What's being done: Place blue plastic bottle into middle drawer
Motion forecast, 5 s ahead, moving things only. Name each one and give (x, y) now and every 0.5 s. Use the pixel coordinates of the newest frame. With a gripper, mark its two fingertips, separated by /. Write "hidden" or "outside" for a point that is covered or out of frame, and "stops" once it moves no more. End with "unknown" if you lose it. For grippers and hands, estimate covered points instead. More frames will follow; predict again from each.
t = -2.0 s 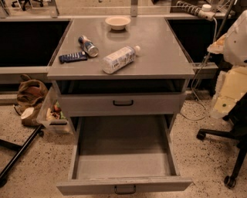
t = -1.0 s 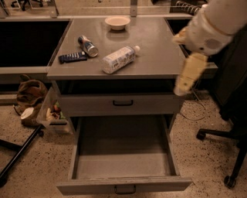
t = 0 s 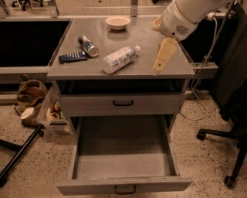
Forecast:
clear plastic bottle with blue label: (120, 60) (120, 60) (120, 60) (120, 60) (120, 60) (119, 61) (118, 61) (120, 62) (125, 60) (136, 40) (137, 15)
robot gripper with yellow fingers: (154, 73)/(150, 26) (142, 72)/(136, 30) (129, 71)/(122, 35) (122, 71)/(115, 37) (122, 72)/(115, 38) (120, 71)/(115, 43) (117, 71)/(114, 48) (119, 69)/(117, 50) (123, 67)/(122, 49) (133, 51)/(131, 30) (133, 30)/(133, 7)

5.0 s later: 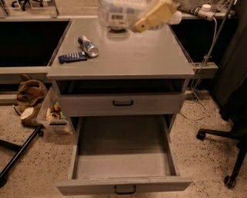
clear plastic bottle with blue label: (137, 15) (107, 9) (101, 14) (101, 27) (101, 58) (105, 99) (106, 112) (108, 120) (109, 131) (111, 143) (113, 155)
robot gripper with yellow fingers: (133, 30)/(133, 7) (102, 26)/(108, 2) (96, 32)/(103, 6) (95, 46)/(102, 17) (91, 79)/(102, 42) (94, 116)/(102, 85) (95, 128)/(103, 99) (98, 134)/(106, 108) (102, 144)/(109, 120) (105, 155)/(111, 134) (108, 166)/(114, 147)

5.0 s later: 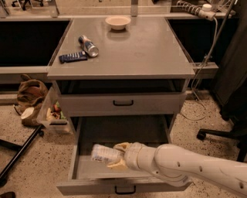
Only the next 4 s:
clear plastic bottle with blue label: (113, 155) (116, 157) (117, 154) (119, 154) (122, 158) (122, 158) (122, 158) (124, 156) (124, 155)
robot gripper with yellow fingers: (108, 166)/(114, 147) (109, 166)/(117, 150) (111, 160)/(118, 147) (113, 160)/(121, 148) (116, 164)/(124, 152) (116, 164)/(124, 152) (116, 163)/(125, 151) (117, 163)/(129, 147) (114, 171)/(137, 142)

